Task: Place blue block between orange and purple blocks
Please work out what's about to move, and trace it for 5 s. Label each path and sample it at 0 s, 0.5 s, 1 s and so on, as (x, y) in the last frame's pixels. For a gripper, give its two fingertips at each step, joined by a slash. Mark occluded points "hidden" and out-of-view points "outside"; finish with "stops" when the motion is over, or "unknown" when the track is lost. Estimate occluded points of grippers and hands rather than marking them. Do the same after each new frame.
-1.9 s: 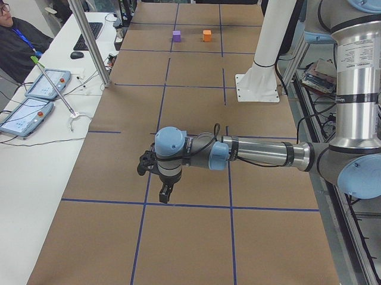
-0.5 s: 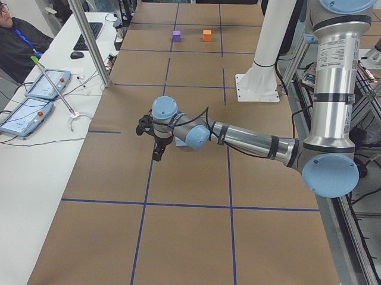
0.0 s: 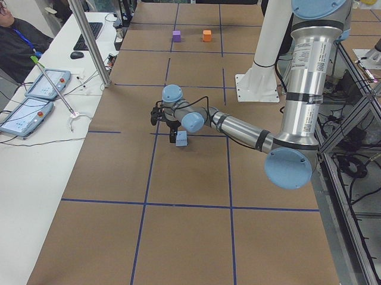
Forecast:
light blue block: (181, 138) (181, 138) (181, 138) (181, 125) (181, 100) (182, 89) (184, 86) stops
robot's left gripper: (174, 143)/(176, 128) (179, 140)/(181, 128) (180, 146)/(182, 134) (177, 133)/(178, 127) (176, 104)/(177, 98) (183, 90)/(184, 85) (184, 90)/(184, 83) (173, 88)/(174, 78) (147, 116)/(153, 104) (140, 164)/(147, 148) (160, 197)/(165, 177)
robot's right gripper: (194, 1)/outside (194, 1)/outside (194, 1)/outside (194, 1)/outside (194, 1)/outside (194, 1)/outside (194, 1)/outside outside (182, 3)/outside (176, 16)/(175, 12) (181, 44)/(181, 38)

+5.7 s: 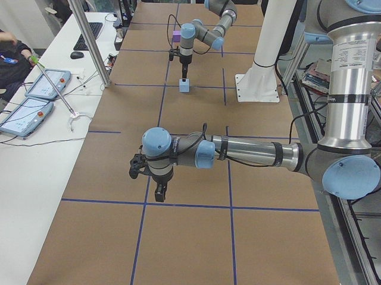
light blue block: (184, 85) (184, 85) (183, 84) (182, 75) (185, 48) (188, 40) (191, 35) stops
robot's right gripper: (184, 80)/(184, 72) (184, 89)/(184, 80) (184, 90)/(184, 83) (180, 78)/(180, 74) (184, 51)/(185, 47) (190, 40)/(190, 36) (191, 38)/(191, 35) (191, 40)/(191, 36) (188, 34)/(189, 29) (185, 18)/(185, 13) (189, 2)/outside

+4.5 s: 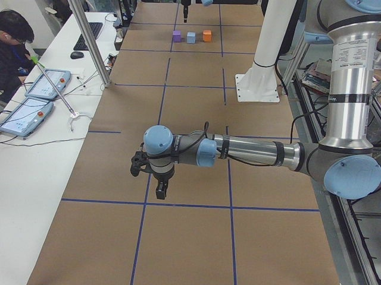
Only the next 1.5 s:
robot's right gripper: (185, 17)/(185, 12) (189, 2)/outside stops

